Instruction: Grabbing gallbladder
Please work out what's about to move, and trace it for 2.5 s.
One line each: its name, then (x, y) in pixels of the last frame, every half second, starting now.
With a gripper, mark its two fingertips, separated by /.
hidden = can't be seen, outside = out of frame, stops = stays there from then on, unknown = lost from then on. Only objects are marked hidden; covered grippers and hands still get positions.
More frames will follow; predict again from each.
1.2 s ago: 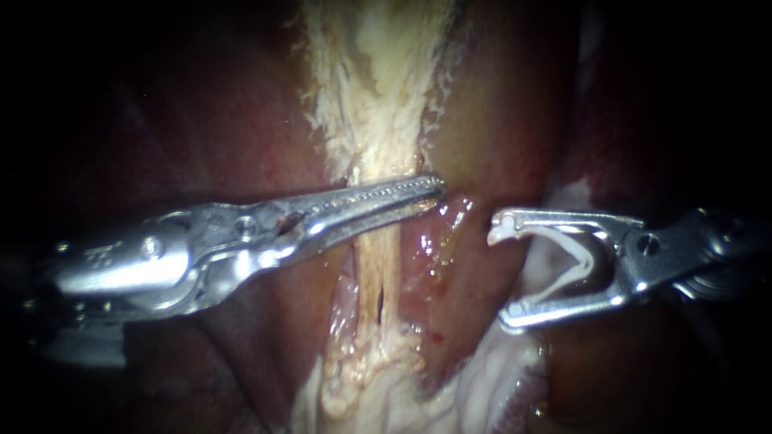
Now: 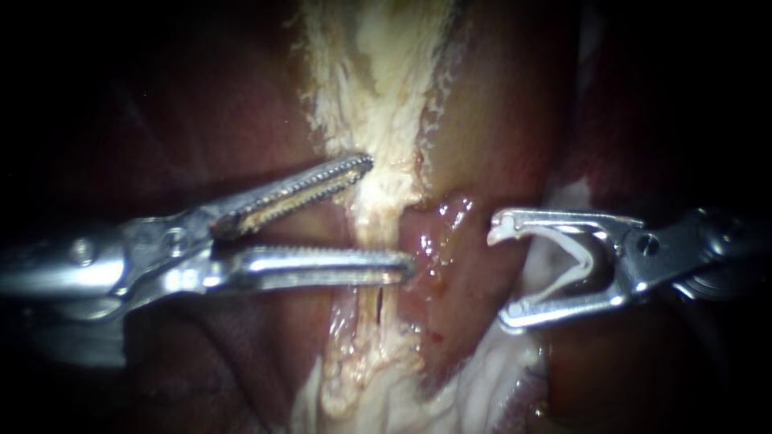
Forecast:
pale yellow gallbladder: (380, 93) (380, 93) (381, 92) (383, 90) (390, 88) (397, 87)
left gripper: (370, 162)/(413, 266) (344, 145)/(393, 248) (339, 131)/(387, 221) (349, 126)/(396, 206) (367, 130)/(399, 182) (380, 136)/(398, 162)

